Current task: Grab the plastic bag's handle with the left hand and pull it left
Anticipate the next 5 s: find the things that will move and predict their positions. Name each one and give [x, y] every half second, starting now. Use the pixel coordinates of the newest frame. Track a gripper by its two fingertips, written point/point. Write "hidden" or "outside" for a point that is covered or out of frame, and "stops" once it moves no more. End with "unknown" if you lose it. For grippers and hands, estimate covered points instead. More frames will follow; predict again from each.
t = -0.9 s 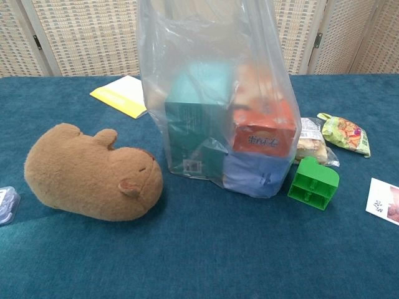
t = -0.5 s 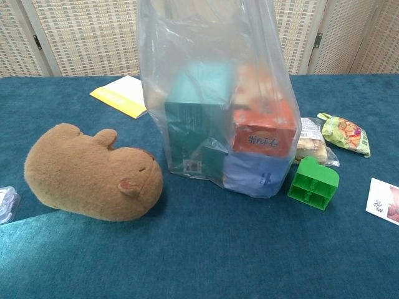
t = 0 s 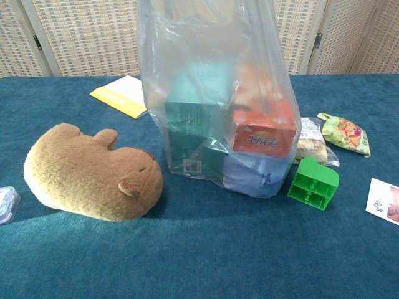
clear plastic bag with boxes: [217, 98] [217, 98] [217, 98] [217, 98] [217, 98] [217, 98] [212, 97] [211, 97] [210, 98] [208, 98] [206, 98]
left gripper: outside [13, 18]/[16, 5] [83, 11]/[82, 1] [130, 11]/[128, 0] [159, 5]/[155, 0] [178, 1]/[174, 0] [186, 0]/[184, 0] outside outside outside outside

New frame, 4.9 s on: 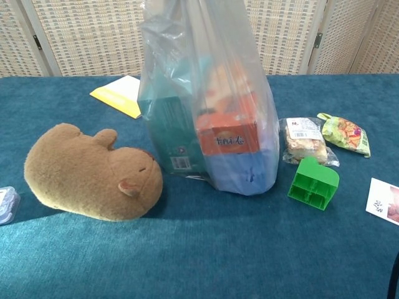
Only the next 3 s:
clear plastic bag with boxes: [206, 98] [203, 97] [203, 97] [194, 96] [171, 95] [146, 88] [144, 80]
brown capybara plush toy: [92, 175] [92, 175] [92, 175] [90, 178] [80, 188] [69, 200] [68, 200]

